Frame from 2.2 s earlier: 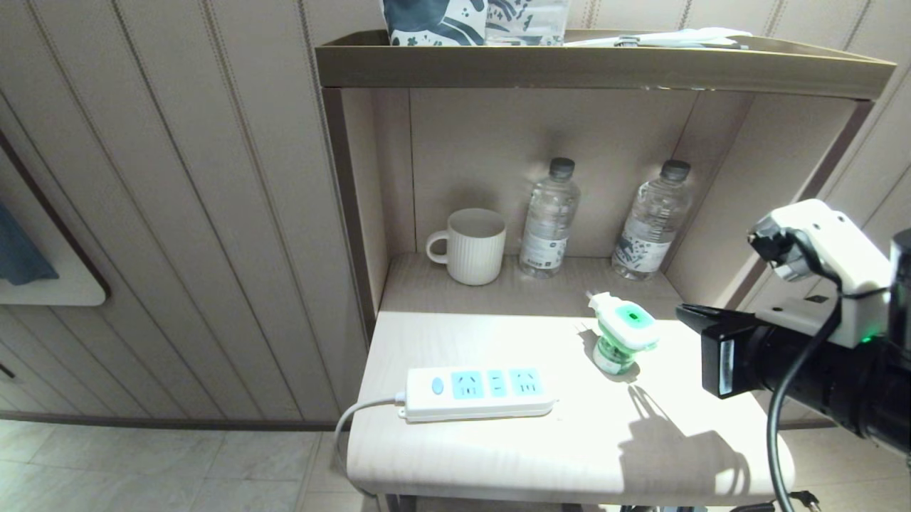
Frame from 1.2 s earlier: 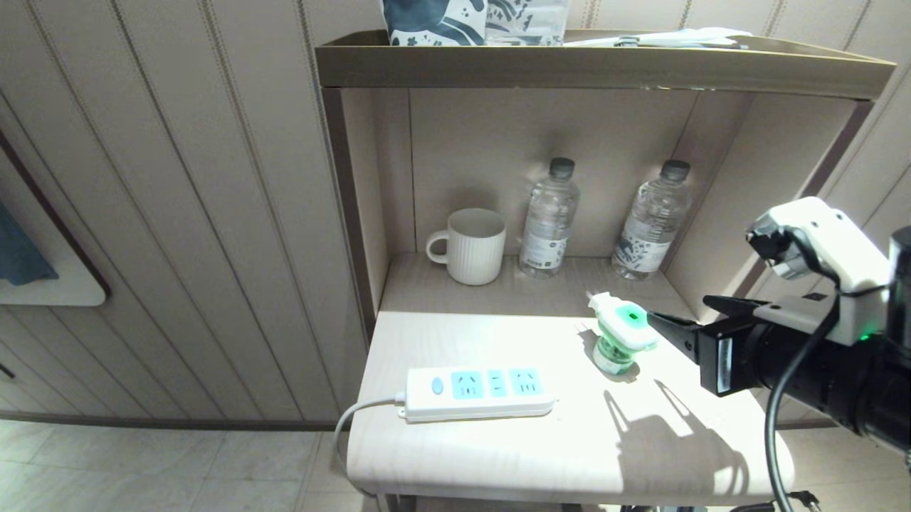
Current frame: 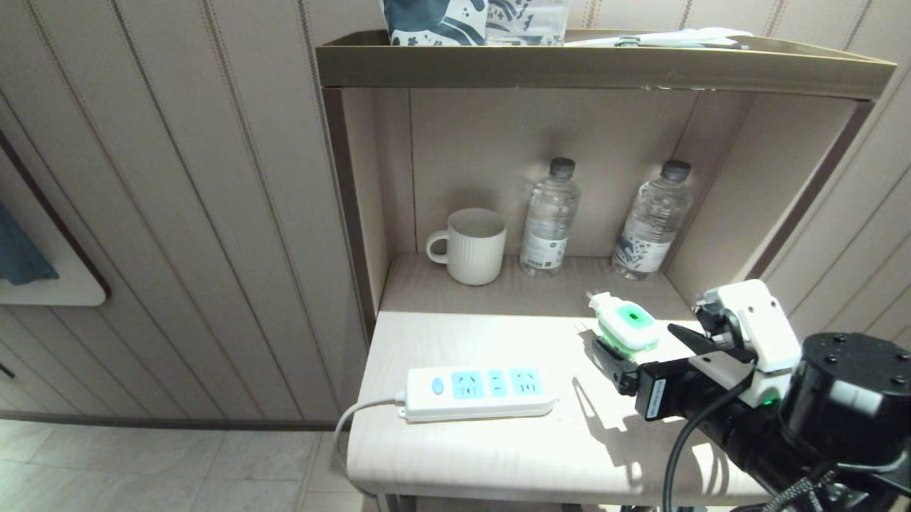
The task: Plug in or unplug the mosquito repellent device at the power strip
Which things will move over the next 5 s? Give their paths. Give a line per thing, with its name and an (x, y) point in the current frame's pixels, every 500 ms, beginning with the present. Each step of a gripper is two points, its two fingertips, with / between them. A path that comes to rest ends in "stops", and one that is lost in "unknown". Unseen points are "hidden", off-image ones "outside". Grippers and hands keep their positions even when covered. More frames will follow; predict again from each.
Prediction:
green and white mosquito repellent device: (622, 333) (622, 333) (622, 333) (622, 333) (624, 333) (625, 333) (651, 308) (670, 273) (657, 260) (613, 301) (613, 305)
robot's right gripper: (589, 353)/(666, 336) (585, 352)/(663, 338) (583, 350)/(660, 338) (582, 346)/(658, 336) (593, 347)/(646, 340) (602, 349)/(638, 344) (630, 318)/(670, 314) (647, 282)/(694, 275) (638, 268)/(684, 257) (581, 329)/(622, 307) (581, 333)/(620, 310)

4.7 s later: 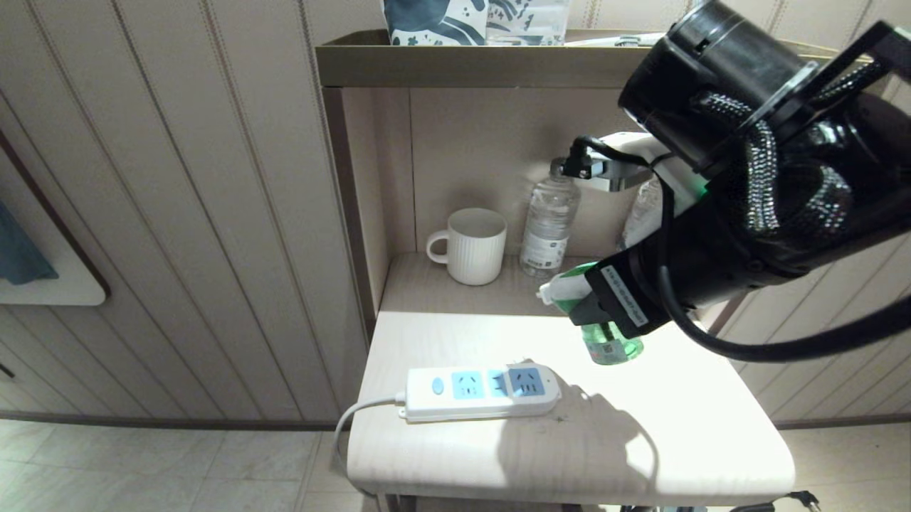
green and white mosquito repellent device: (598, 309) (620, 304) (642, 302) (654, 299) (637, 301) (612, 310) (611, 314) (612, 320) stops
robot's right gripper: (580, 334)/(620, 310) (588, 314)/(628, 294) (625, 327)/(668, 309) (637, 317)/(683, 309) (610, 310)/(652, 308) (588, 320)/(627, 319) (587, 328)/(625, 327) (588, 326)/(627, 326) (578, 331)/(638, 330) (585, 330)/(660, 330) (602, 344)/(687, 340)

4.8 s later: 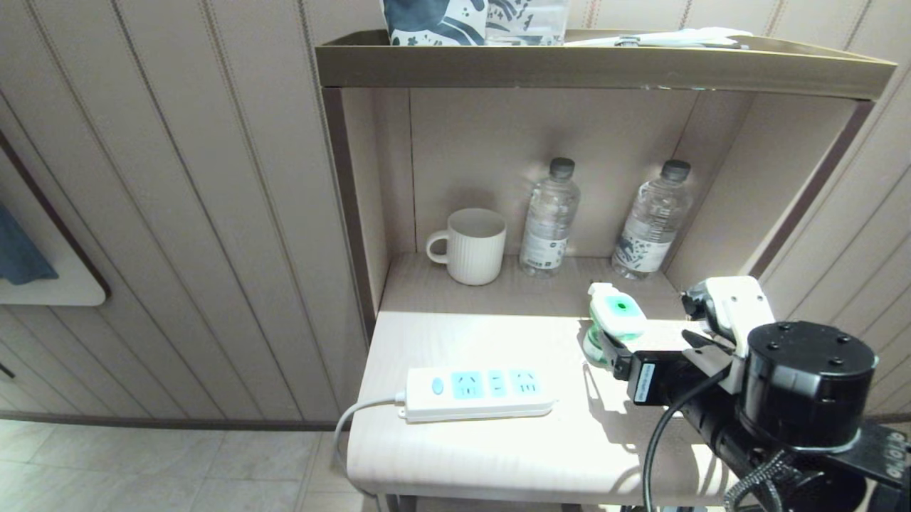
robot's right gripper: (599, 342)/(681, 339) (603, 350)/(688, 344) (593, 339)/(677, 337) (590, 336)/(674, 335) (586, 340)/(669, 339) (582, 333)/(665, 332) (573, 321)/(656, 315) (566, 306)/(650, 299) (565, 308)/(647, 301) (580, 306)/(639, 301) (587, 305)/(630, 302)

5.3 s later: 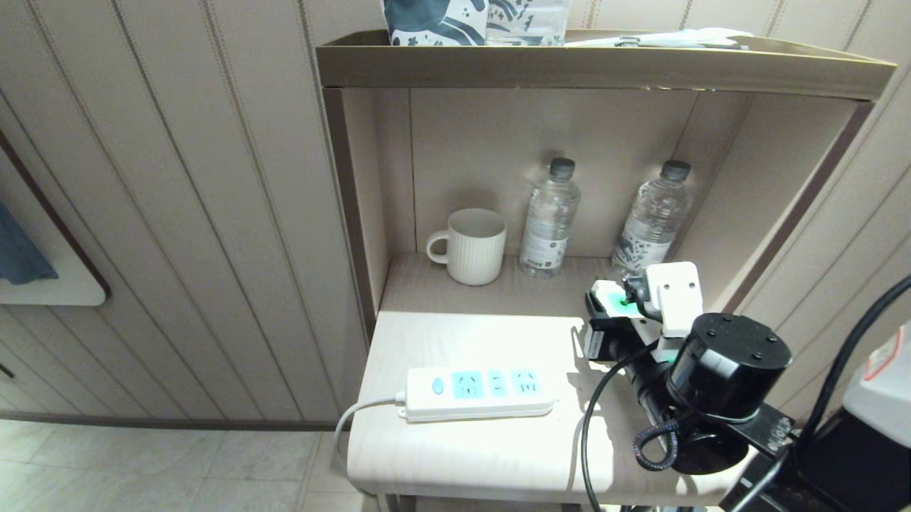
green and white mosquito repellent device: (615, 320) (615, 320) (639, 313) (652, 284) (661, 313) (668, 357) (668, 395) (663, 382) (657, 396) (651, 411) (636, 426)
robot's right gripper: (586, 306)/(629, 303) (588, 307)/(630, 304) (604, 296)/(650, 291) (622, 269)/(673, 259) (609, 241)/(660, 229) (613, 355)/(657, 332) (611, 388)/(654, 366) (611, 376)/(654, 356) (610, 379)/(652, 358) (603, 389)/(645, 365) (579, 423)/(619, 394)

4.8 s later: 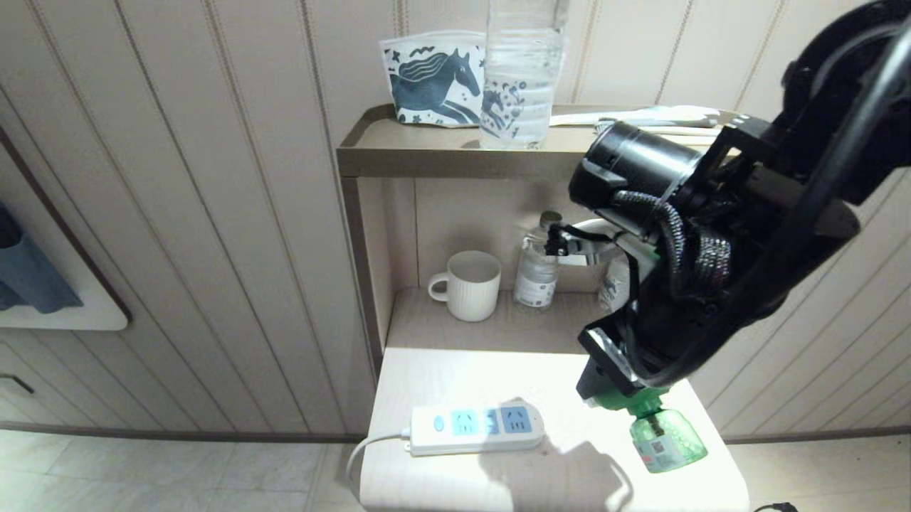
green and white mosquito repellent device: (648, 420) (618, 436) (589, 450) (568, 456) (547, 462) (532, 465) (529, 459) (527, 454) stops
robot's right gripper: (592, 410)/(633, 383) (563, 432)/(602, 402) (543, 457)/(581, 430) (518, 473)/(554, 449) (511, 481)/(546, 457) (506, 472)/(541, 452) (500, 466)/(535, 448) (502, 457)/(537, 442) (500, 456)/(534, 440) stops

